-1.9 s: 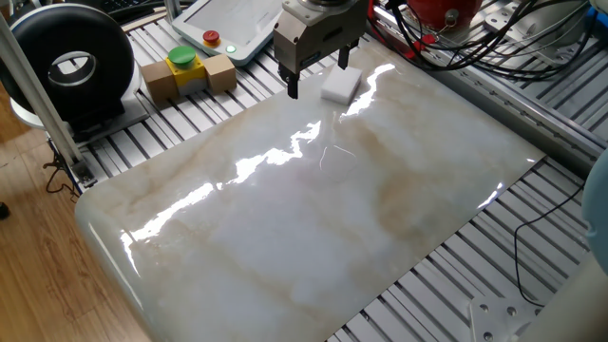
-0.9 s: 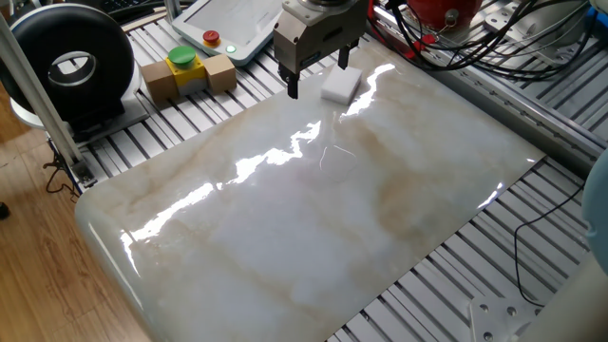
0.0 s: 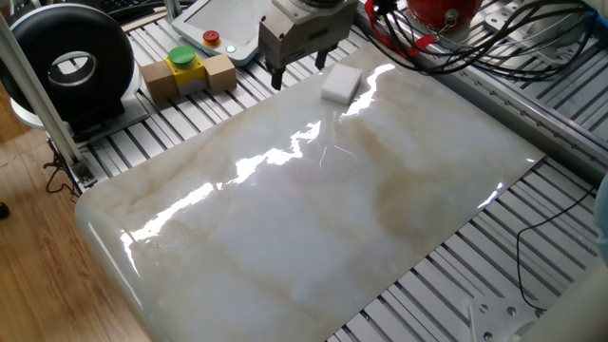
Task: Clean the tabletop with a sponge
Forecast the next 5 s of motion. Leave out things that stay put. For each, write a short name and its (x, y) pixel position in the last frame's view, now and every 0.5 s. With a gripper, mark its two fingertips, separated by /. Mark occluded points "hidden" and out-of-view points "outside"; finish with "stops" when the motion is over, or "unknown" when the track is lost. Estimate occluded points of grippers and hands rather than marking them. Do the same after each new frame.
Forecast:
gripper: (298, 74)/(301, 73) (294, 74)/(297, 72) (295, 74)/(298, 73) (302, 75)/(305, 73) (308, 75)/(311, 73) (308, 79)/(311, 77) (313, 87)/(317, 85) (330, 89)/(333, 87) (333, 88)/(336, 86) (330, 89)/(333, 87) (329, 90)/(331, 87)

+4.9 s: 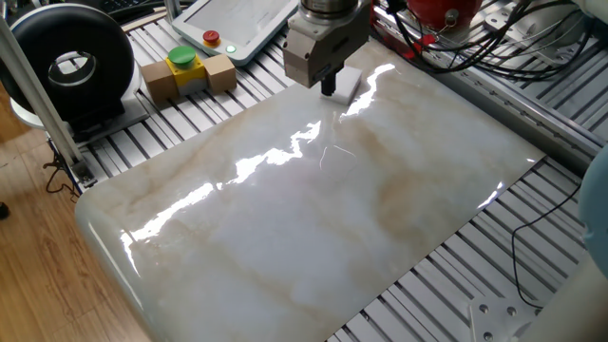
gripper: (330, 89)/(333, 87) (318, 89)/(321, 87) (315, 87)/(318, 85) (295, 68)/(297, 66) (282, 55)/(284, 53) (281, 55)/(284, 53) (281, 55)/(283, 53) (281, 45)/(283, 43) (307, 22)/(308, 20) (313, 28)/(314, 26) (316, 24)/(317, 22)

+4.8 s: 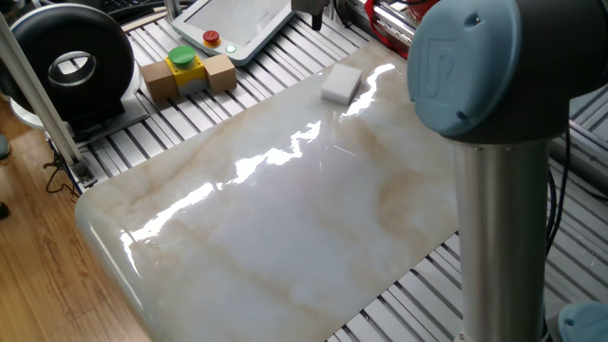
gripper: (316, 27)/(317, 25) (310, 24)/(310, 22) (316, 27)/(316, 26) (331, 44)/(331, 42) (331, 63)/(329, 57) (329, 70)/(324, 59) (325, 70)/(320, 58) (318, 75)/(305, 58) (314, 75)/(304, 64) (319, 77)/(300, 62) (329, 76)/(306, 63)

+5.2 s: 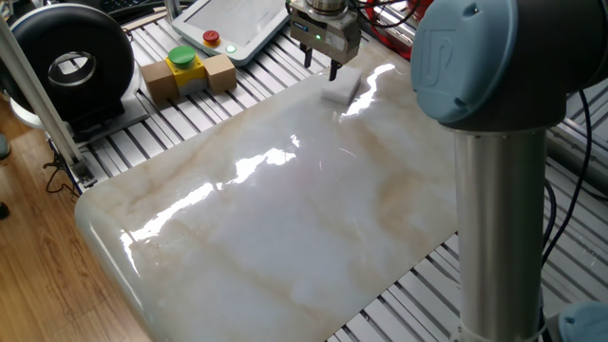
gripper: (330, 77)/(307, 64) (346, 76)/(322, 67) (355, 73)/(328, 68) (357, 73)/(330, 68) (357, 76)/(330, 71) (359, 78)/(332, 73) (363, 79)/(328, 72) (358, 80)/(323, 72) (362, 81)/(327, 75) (362, 78)/(327, 72) (364, 76)/(328, 69)

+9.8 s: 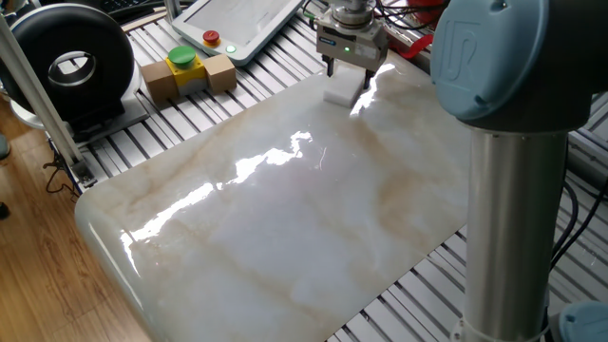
gripper: (364, 85)/(330, 73) (363, 85)/(329, 73) (362, 86)/(328, 73) (359, 88)/(326, 75) (355, 88)/(330, 79) (351, 88)/(334, 81) (348, 88)/(334, 82) (342, 85)/(339, 84) (342, 86)/(339, 85) (347, 83)/(345, 82) (348, 78)/(345, 77)

